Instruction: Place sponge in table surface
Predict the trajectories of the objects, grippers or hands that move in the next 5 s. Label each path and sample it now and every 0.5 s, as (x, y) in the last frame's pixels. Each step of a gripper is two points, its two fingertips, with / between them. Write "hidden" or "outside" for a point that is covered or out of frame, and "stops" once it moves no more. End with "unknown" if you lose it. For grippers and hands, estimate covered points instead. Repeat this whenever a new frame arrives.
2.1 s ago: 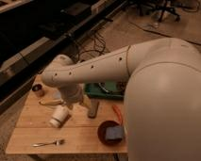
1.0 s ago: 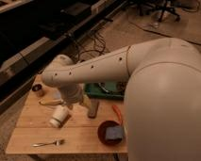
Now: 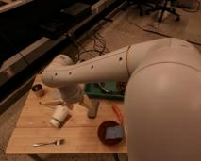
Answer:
robot's right gripper: (72, 108)/(91, 107) (72, 108)/(91, 107) (72, 108)/(91, 107) (72, 108)/(91, 107) (72, 108)/(91, 107) (72, 108)/(91, 107) (72, 108)/(91, 107) (75, 108)/(95, 109) (75, 108)/(95, 109) (75, 108)/(96, 108) (85, 106)/(105, 108)

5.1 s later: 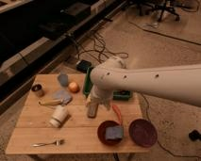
robot's right gripper: (88, 105)/(108, 108) (89, 104)/(109, 107) (93, 106)/(113, 109) (94, 109)/(114, 112) (95, 114)/(115, 117) (98, 116)/(119, 120) (99, 116)/(120, 120) (109, 112)/(129, 118) (116, 116)/(136, 121) (117, 117)/(136, 123) (114, 118)/(133, 123)

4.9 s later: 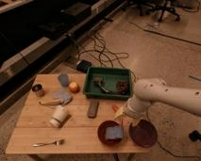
blue sponge: (114, 133) (114, 133) (114, 133) (113, 134) (112, 134) (109, 133) (109, 127) (110, 116) (113, 105) (108, 101) (98, 102)
robot's right gripper: (115, 118)/(133, 123) (112, 119)/(130, 123) (105, 123)/(123, 125) (106, 125)/(124, 129) (111, 127)/(120, 130) (115, 128)/(117, 129) (117, 123)/(119, 123) (119, 112)/(120, 112) (123, 101)/(125, 101) (118, 96)/(119, 97) (105, 98)/(106, 98)

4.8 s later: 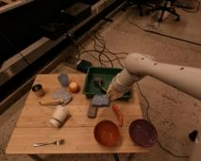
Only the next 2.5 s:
blue sponge: (101, 101) (95, 104) (89, 105) (88, 108) (87, 110) (83, 113)
robot's right gripper: (110, 97)/(111, 97) (102, 99)/(104, 99) (96, 100)/(97, 100) (95, 102)/(96, 102) (92, 103)/(93, 104) (87, 106)/(90, 106)

